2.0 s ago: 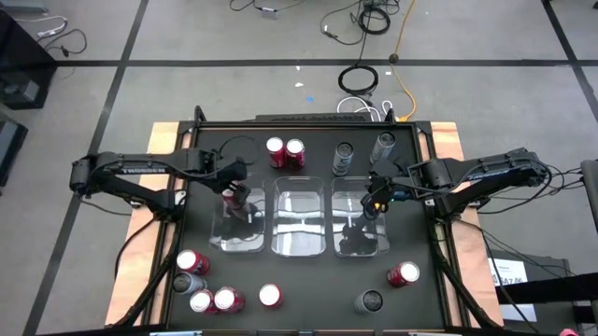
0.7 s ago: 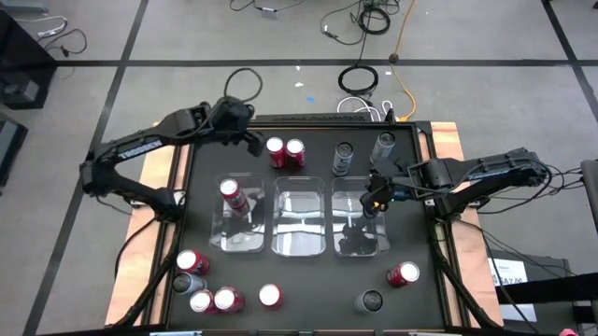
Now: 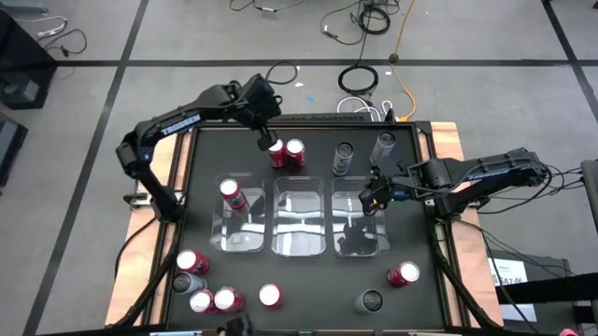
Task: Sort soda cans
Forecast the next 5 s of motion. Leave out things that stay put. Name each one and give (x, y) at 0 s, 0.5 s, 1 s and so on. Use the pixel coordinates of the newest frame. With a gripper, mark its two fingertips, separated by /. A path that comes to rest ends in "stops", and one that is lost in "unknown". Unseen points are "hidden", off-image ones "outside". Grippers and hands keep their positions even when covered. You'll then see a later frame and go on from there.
robot's left gripper: (269, 118)/(277, 139) (271, 132)/(275, 152) (273, 136)/(276, 155) (273, 137)/(275, 152) (272, 138)/(276, 152) (274, 139)/(278, 153) (274, 138)/(278, 152) stops

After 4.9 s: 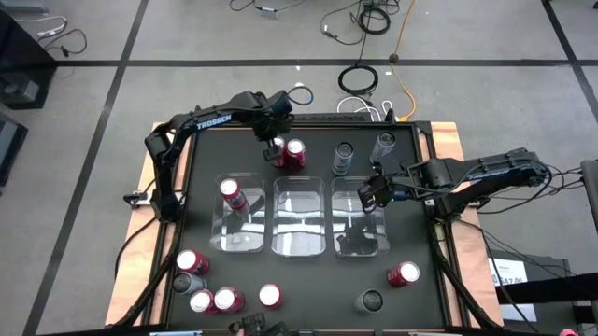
red soda can: (277, 152) (277, 152) (278, 152) (278, 152) (272, 151) (263, 147) (252, 148) (252, 172) (254, 185) (256, 194) (257, 199)
robot's left gripper: (270, 136)/(276, 155) (273, 138)/(279, 156) (276, 135)/(282, 154) (273, 137)/(279, 155) (272, 138)/(278, 153) (258, 133)/(266, 148) (239, 134)/(255, 143) (240, 162)/(258, 169) (239, 181)/(258, 188) (246, 189)/(264, 195) (247, 188)/(265, 193)

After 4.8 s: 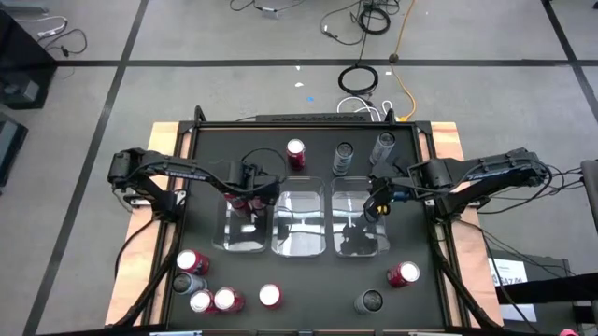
robot's left gripper: (247, 188)/(265, 194) (247, 187)/(265, 193) (248, 187)/(266, 195) (247, 185)/(266, 193) (246, 185)/(266, 193) (246, 190)/(266, 200) (237, 174)/(257, 188) (238, 145)/(248, 171) (223, 155)/(227, 180) (223, 164)/(225, 186) (222, 170)/(223, 192)
robot's right gripper: (366, 190)/(370, 185) (366, 190)/(370, 184) (365, 190)/(369, 185) (363, 190)/(368, 185) (361, 190)/(365, 185) (361, 190)/(365, 185) (358, 189)/(362, 184) (314, 176)/(318, 171) (288, 158)/(292, 154) (290, 133)/(295, 129) (289, 146)/(299, 139)

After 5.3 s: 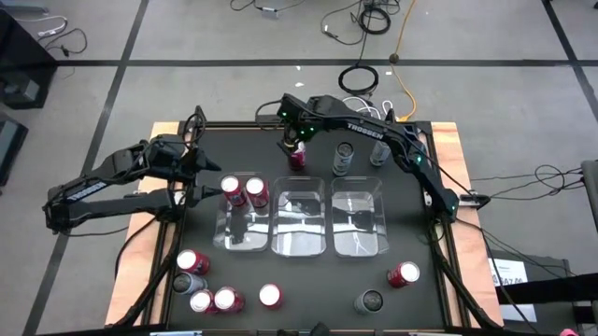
red soda can: (295, 154) (295, 154) (295, 154) (295, 154) (296, 154) (298, 155) (299, 155) (298, 153) (293, 170) (288, 191) (286, 198)
robot's right gripper: (288, 143)/(303, 132) (289, 138)/(305, 127) (288, 140)/(305, 129) (284, 142)/(302, 129) (283, 147)/(302, 137) (286, 154)/(304, 145) (289, 154)/(303, 148) (290, 146)/(305, 140) (288, 165)/(302, 155) (279, 189)/(293, 178) (276, 198)/(290, 188)

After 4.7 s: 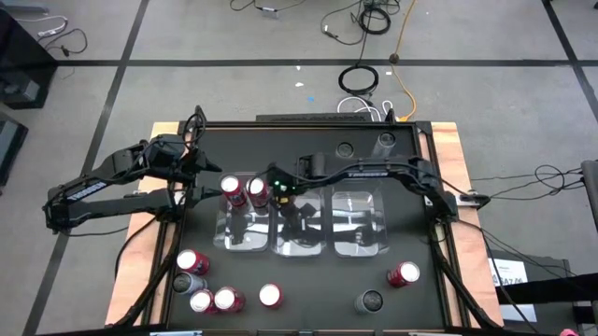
robot's right gripper: (277, 193)/(291, 183) (277, 200)/(290, 189) (276, 201)/(291, 188) (276, 202)/(292, 188) (276, 202)/(292, 189) (276, 202)/(292, 189) (276, 197)/(292, 185) (287, 186)/(303, 171) (278, 182)/(293, 166) (277, 182)/(294, 169) (312, 180)/(331, 167)

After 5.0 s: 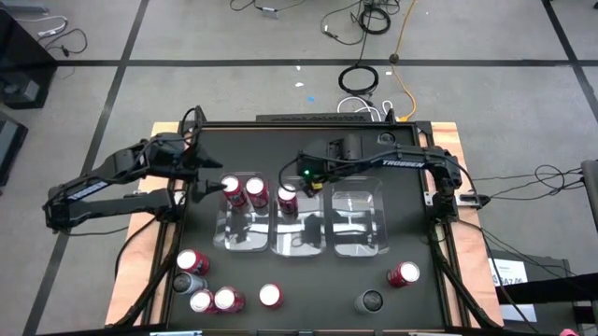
slim silver can: hidden hidden (343, 159) (343, 159) (343, 159) (344, 159) (345, 160) (345, 168) (345, 181) (345, 194) (343, 197)
robot's left gripper: (224, 167)/(227, 187) (235, 171)/(240, 189) (245, 171)/(251, 189) stops
robot's right gripper: (312, 180)/(331, 167) (329, 161)/(348, 147) (340, 139)/(357, 126) (337, 144)/(354, 134) (336, 155)/(353, 144) (332, 158)/(348, 148) (338, 157)/(350, 150) (344, 150)/(356, 143) (353, 153)/(365, 150) (350, 186)/(363, 185) (342, 197)/(358, 195)

